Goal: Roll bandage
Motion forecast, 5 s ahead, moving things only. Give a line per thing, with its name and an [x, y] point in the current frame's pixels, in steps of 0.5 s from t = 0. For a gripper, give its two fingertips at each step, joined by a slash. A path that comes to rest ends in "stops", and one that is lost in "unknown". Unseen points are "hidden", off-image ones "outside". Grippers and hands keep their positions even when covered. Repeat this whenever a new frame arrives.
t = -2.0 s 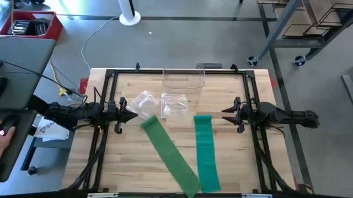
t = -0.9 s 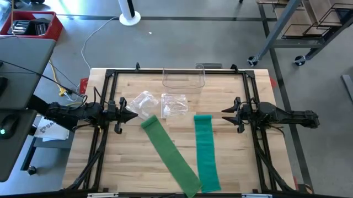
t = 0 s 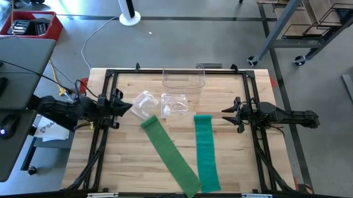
green bandage: [172, 156] [172, 156] [172, 156] [172, 156] [172, 156] [173, 157] [173, 156] [173, 156] [174, 156] [177, 157] [180, 159]
robot's left gripper: [135, 106]/[135, 106] [151, 130]/[149, 134] [145, 126]/[145, 133] [136, 121]/[139, 128] [139, 119]/[142, 126] [142, 121]/[144, 126] [143, 121]/[145, 126] [147, 120]/[148, 125] [150, 121]/[151, 123] [159, 122]/[159, 122] [158, 132]/[158, 132]

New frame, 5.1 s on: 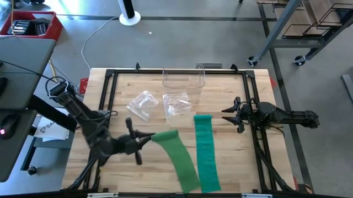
green bandage: [180, 159] [178, 156] [177, 150] [175, 150] [174, 149] [173, 147] [175, 149] [178, 153] [178, 157] [175, 157] [170, 150]
robot's left gripper: [156, 135]/[156, 135] [157, 127]/[157, 128] [155, 120]/[155, 120] [150, 126]/[151, 126] [150, 121]/[151, 121] [151, 119]/[151, 120] [154, 124]/[154, 124] [150, 118]/[150, 118] [147, 122]/[147, 122] [145, 135]/[145, 136] [142, 130]/[142, 130]
robot's right gripper: [222, 117]/[221, 112] [222, 117]/[221, 112] [226, 117]/[224, 112] [218, 138]/[215, 133] [199, 172]/[196, 167] [191, 182]/[188, 176] [190, 181]/[189, 180] [194, 196]/[194, 196] outside [196, 187]/[196, 187] [197, 182]/[197, 182]

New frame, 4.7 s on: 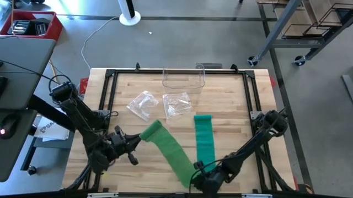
green bandage: [173, 153] [168, 148] [162, 140] [153, 126] [151, 122] [156, 128] [152, 122] [141, 105] [158, 144] [166, 148] [171, 140]
robot's left gripper: [144, 134]/[144, 134] [139, 127]/[139, 127] [127, 116]/[127, 116] [114, 98]/[114, 98] [111, 89]/[111, 89] [116, 91]/[116, 91] [123, 93]/[123, 93] [135, 107]/[135, 107] [147, 144]/[147, 144] [151, 162]/[151, 162] [141, 124]/[141, 124]
robot's right gripper: [195, 186]/[195, 186] [199, 182]/[199, 182] [203, 185]/[203, 185] [203, 184]/[203, 184] [203, 185]/[203, 185] outside outside outside outside [205, 197]/[204, 192] [203, 197]/[200, 190]

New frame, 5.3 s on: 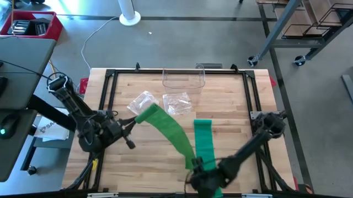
green bandage: [173, 131] [167, 126] [167, 126] [168, 127] [171, 145] [176, 161] [172, 166] [175, 152] [179, 142] [185, 143] [176, 155]
robot's left gripper: [139, 117]/[139, 117] [138, 110]/[138, 110] [140, 113]/[140, 113] [141, 115]/[141, 115] [145, 115]/[145, 115] [154, 127]/[154, 127] [157, 149]/[157, 149] [155, 156]/[155, 156] [156, 161]/[156, 161] [158, 148]/[158, 148] [146, 133]/[146, 133]
robot's right gripper: [193, 181]/[191, 175] [190, 166]/[188, 161] [183, 154]/[181, 149] [184, 153]/[184, 153] [195, 184]/[195, 184] outside [198, 181]/[198, 181] [194, 134]/[194, 134] [195, 106]/[195, 106] [201, 132]/[201, 132] outside

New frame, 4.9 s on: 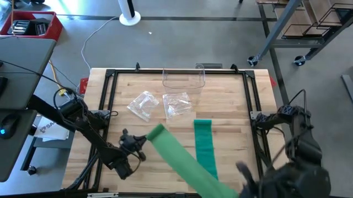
green bandage: [189, 168] [149, 130] [152, 137] [170, 152] [171, 138] [170, 136] [172, 153] [178, 145] [177, 139] [172, 141] [168, 143]
robot's left gripper: [149, 135]/[149, 135] [144, 130]/[145, 130] [154, 143]/[154, 143] [163, 153]/[163, 154] [153, 130]/[153, 130] [159, 135]/[159, 135] [164, 158]/[164, 158] [157, 124]/[157, 124] [154, 119]/[154, 119] [143, 118]/[143, 118] [141, 122]/[141, 122]
robot's right gripper: outside outside outside [223, 196]/[222, 190] [222, 194]/[221, 187] [220, 196]/[218, 190] [218, 197]/[217, 190] [204, 191]/[202, 185] [195, 180]/[192, 172] [199, 169]/[194, 162] [198, 166]/[195, 162]

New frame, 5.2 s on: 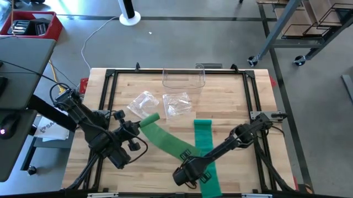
green bandage: [168, 143] [167, 143] [166, 143] [165, 143] [164, 142] [163, 142] [161, 142] [158, 143] [159, 145] [165, 150] [173, 158]
robot's right gripper: [196, 164]/[195, 162] [195, 166]/[195, 165] [195, 168]/[192, 163] [193, 165]/[192, 164] [194, 169]/[190, 162] [190, 165]/[189, 162] [174, 174]/[174, 174] [181, 175]/[177, 168] [185, 175]/[184, 172] [190, 183]/[190, 183] outside

